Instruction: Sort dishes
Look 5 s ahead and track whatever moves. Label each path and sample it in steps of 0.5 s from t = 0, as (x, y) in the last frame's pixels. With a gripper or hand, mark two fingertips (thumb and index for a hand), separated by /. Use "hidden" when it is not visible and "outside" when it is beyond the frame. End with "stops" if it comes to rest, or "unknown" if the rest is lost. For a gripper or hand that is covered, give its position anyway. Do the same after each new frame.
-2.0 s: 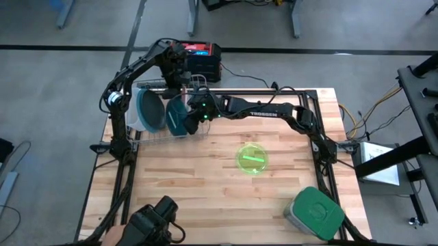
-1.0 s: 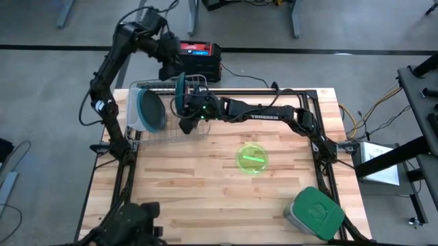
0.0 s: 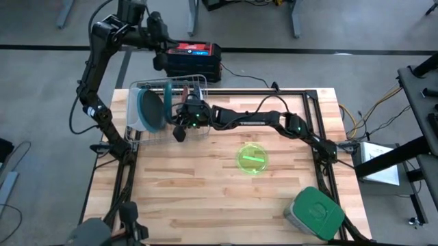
dark teal lid: (168, 102) (169, 102) (171, 102) (172, 103) (170, 102) (164, 96) (160, 97) (162, 100) (165, 106) (171, 110) (173, 113)
robot's right gripper: (168, 119)/(168, 119) (169, 119)/(169, 119) (169, 122)/(172, 118) (168, 122)/(171, 114) (168, 116)/(169, 116) (163, 114)/(163, 114) (161, 114)/(161, 114) (163, 114)/(163, 114) (162, 116)/(164, 113) (168, 117)/(173, 109) (173, 120)/(179, 109)

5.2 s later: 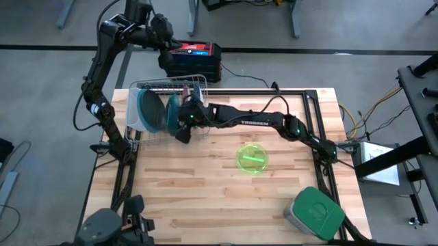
robot's left gripper: (182, 46)/(182, 46) (183, 48)/(183, 48) (184, 48)/(184, 48) (191, 65)/(191, 65) (195, 90)/(195, 90) (194, 87)/(194, 87) (194, 88)/(194, 88) (194, 89)/(194, 89) (198, 94)/(198, 94) (197, 84)/(197, 84) (190, 69)/(190, 69)
robot's right gripper: (174, 125)/(179, 114) (177, 135)/(181, 122) (183, 138)/(187, 124) (204, 140)/(207, 127) (238, 132)/(244, 119) (249, 127)/(257, 121) (248, 139)/(253, 132) (251, 145)/(254, 137) (250, 147)/(253, 139) (247, 146)/(247, 138) (245, 150)/(245, 143)

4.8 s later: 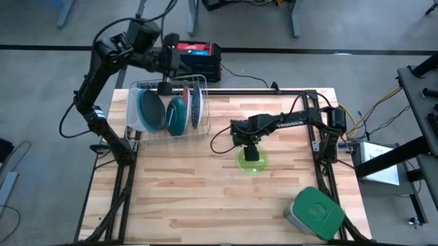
translucent green lid: (252, 159) (250, 160) (249, 161) (248, 161) (247, 161) (245, 161) (242, 157) (234, 148) (221, 137) (207, 122) (190, 102)
robot's left gripper: (192, 72)/(192, 72) (191, 69)/(191, 69) (192, 69)/(192, 69) (192, 69)/(192, 69) (192, 69)/(192, 69) (193, 68)/(193, 68) (193, 67)/(193, 67) (193, 64)/(193, 64) (187, 61)/(187, 61) (179, 60)/(179, 60) (173, 53)/(173, 53)
robot's right gripper: (246, 150)/(245, 142) (245, 148)/(244, 143) (243, 146)/(242, 145) (245, 148)/(245, 143) (245, 151)/(245, 145) (243, 147)/(243, 146) (241, 142)/(241, 142) (236, 133)/(236, 133) (226, 122)/(226, 122) (213, 105)/(213, 105) (198, 83)/(198, 83)

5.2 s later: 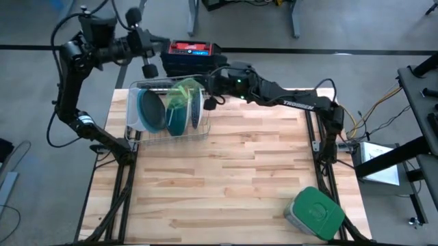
translucent green lid: (183, 94) (172, 78) (166, 78) (166, 81) (166, 84) (165, 89) (164, 86) (165, 86) (164, 86) (168, 85) (172, 87)
hand on the left: outside outside (74, 231)/(77, 223) (75, 226)/(81, 218) (76, 226)/(82, 218) (79, 226)/(85, 219) (80, 226)/(87, 219) (81, 226)/(87, 219) (83, 226)/(88, 219) (86, 223)/(93, 215) (88, 221)/(97, 212)
hand on the right: outside (206, 245)/(208, 238) (194, 237)/(195, 230) (192, 235)/(194, 229) (190, 236)/(193, 229) (187, 235)/(191, 228) (186, 234)/(189, 226) (190, 231)/(192, 223) stops
robot's left gripper: (170, 42)/(170, 42) (159, 11)/(159, 11) (154, 7)/(154, 7) (154, 5)/(154, 5) (154, 6)/(154, 6) (155, 6)/(155, 6) (157, 7)/(157, 7) (157, 8)/(157, 8) (158, 9)/(158, 9) (160, 11)/(160, 11) (163, 13)/(163, 13)
robot's right gripper: (194, 77)/(194, 77) (184, 65)/(184, 65) (177, 65)/(177, 65) (177, 70)/(177, 70) (177, 73)/(177, 73) (174, 76)/(174, 76) (173, 73)/(173, 73) (172, 74)/(172, 74) (175, 72)/(175, 72) (175, 74)/(175, 73) (174, 76)/(176, 71)

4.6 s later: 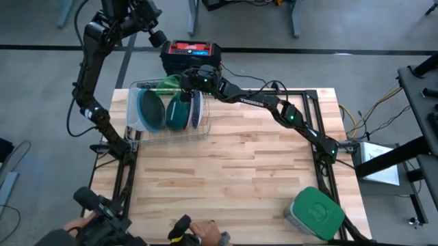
translucent green lid: (169, 85) (173, 87) (176, 90) (177, 94) (178, 101) stops
hand on the left: (86, 223)/(94, 214) (89, 221)/(98, 211) (90, 221)/(98, 211) (90, 222)/(99, 212) (93, 224)/(101, 215) (98, 226)/(103, 219) outside outside outside outside outside
hand on the right: (190, 232)/(192, 224) (191, 232)/(192, 224) (195, 235)/(194, 227) (195, 240)/(194, 232) (197, 243)/(197, 236) (201, 245)/(201, 240) outside outside outside outside outside
robot's left gripper: (161, 12)/(161, 12) (163, 13)/(163, 13) (163, 13)/(163, 13) (163, 16)/(163, 16) (163, 17)/(163, 17) (168, 36)/(168, 36) (183, 59)/(183, 59) (198, 90)/(198, 90) (197, 134)/(197, 134) (190, 155)/(190, 155) (186, 170)/(186, 170)
robot's right gripper: (175, 74)/(175, 73) (174, 77)/(176, 71) (177, 79)/(180, 70) (176, 79)/(180, 70) (174, 79)/(179, 70) (185, 79)/(188, 69) (198, 105)/(198, 97) (204, 122)/(201, 115) (238, 144)/(235, 136) (262, 150)/(261, 143) (274, 149)/(273, 145)

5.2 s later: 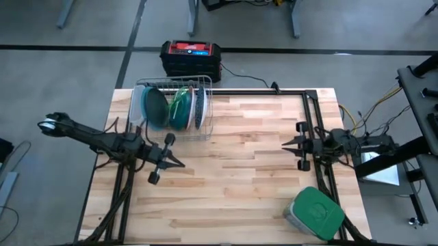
robot's left gripper: (185, 168)/(185, 168) (186, 156)/(186, 156) (182, 165)/(182, 165) (184, 154)/(184, 154) (171, 134)/(171, 134) (130, 91)/(130, 91) (132, 85)/(132, 85) (125, 83)/(125, 83) (119, 83)/(119, 83) (117, 87)/(117, 87) (112, 93)/(112, 93)

